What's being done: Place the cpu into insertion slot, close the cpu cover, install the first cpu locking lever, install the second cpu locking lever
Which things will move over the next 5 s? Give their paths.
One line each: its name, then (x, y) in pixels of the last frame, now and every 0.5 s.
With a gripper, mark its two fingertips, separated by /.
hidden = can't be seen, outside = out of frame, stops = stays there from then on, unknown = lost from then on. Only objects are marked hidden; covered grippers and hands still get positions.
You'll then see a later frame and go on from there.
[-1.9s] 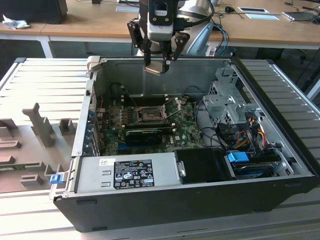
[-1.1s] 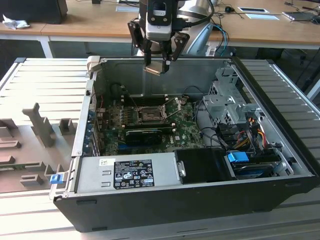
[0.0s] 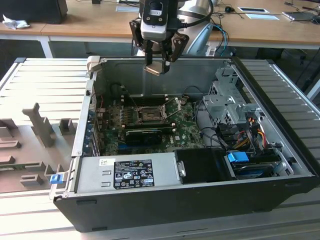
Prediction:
gripper: (164, 77)/(150, 70) (164, 77)/(150, 70) (164, 78)/(151, 70) (164, 78)/(151, 70) (164, 78)/(152, 70) (164, 79)/(152, 70) (164, 79)/(153, 70) (164, 80)/(154, 71) (164, 81)/(155, 71) (163, 82)/(155, 72) (163, 85)/(155, 75)

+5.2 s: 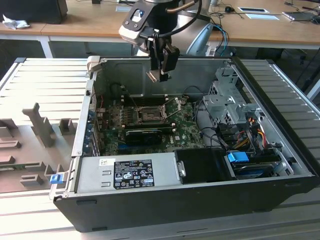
square silver CPU: (158, 76) (158, 78) (158, 80) (158, 82) (158, 83) (158, 85) (158, 86) (158, 87) (158, 88) (158, 91) (158, 93)
gripper: (163, 86)/(155, 76) (163, 88)/(155, 78) (163, 90)/(155, 80) (162, 91)/(155, 81) (162, 93)/(155, 83) (162, 95)/(156, 84) (161, 96)/(157, 85) (161, 97)/(157, 86) (161, 99)/(157, 88) (161, 100)/(157, 89) (160, 103)/(156, 93)

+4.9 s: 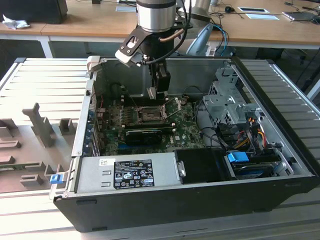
square silver CPU: (158, 92) (156, 96) (155, 99) (154, 102) (153, 104) (152, 106) (151, 109) (151, 110) (150, 111) stops
gripper: (161, 102)/(156, 92) (160, 106)/(157, 96) (157, 110)/(155, 99) (156, 112)/(154, 101) (155, 114)/(154, 103) (153, 116)/(152, 106) (152, 118)/(151, 108) (152, 121)/(150, 110) stops

